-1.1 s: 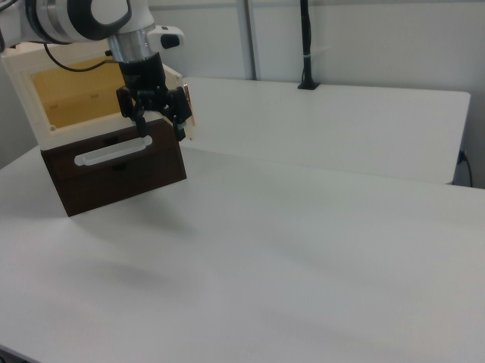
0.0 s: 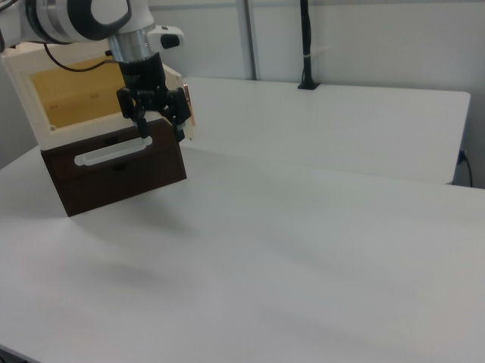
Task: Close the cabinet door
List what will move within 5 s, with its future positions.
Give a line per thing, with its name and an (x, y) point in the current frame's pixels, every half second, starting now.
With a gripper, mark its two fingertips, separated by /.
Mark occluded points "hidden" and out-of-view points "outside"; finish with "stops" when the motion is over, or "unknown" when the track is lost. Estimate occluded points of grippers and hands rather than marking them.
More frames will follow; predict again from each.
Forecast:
cream cabinet door with copper handle: (166, 93) (166, 93) (166, 93) (166, 93) (153, 95) (130, 99) (112, 98) (100, 93) (93, 90) stops
gripper: (181, 140)/(148, 137) (167, 142)/(164, 142) (162, 114)/(162, 114) (178, 59)/(178, 59) (193, 54)/(193, 54) (167, 76)/(167, 76) (135, 83)/(135, 82) (104, 85)/(103, 85) (66, 86)/(66, 86) (67, 82)/(66, 82) (77, 105)/(77, 105)

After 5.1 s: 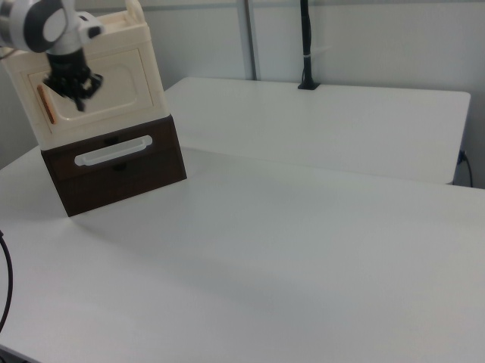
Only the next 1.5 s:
gripper: (82, 109)/(82, 109) (140, 136)/(139, 136) (165, 144)/(162, 144) (179, 142)/(151, 141)

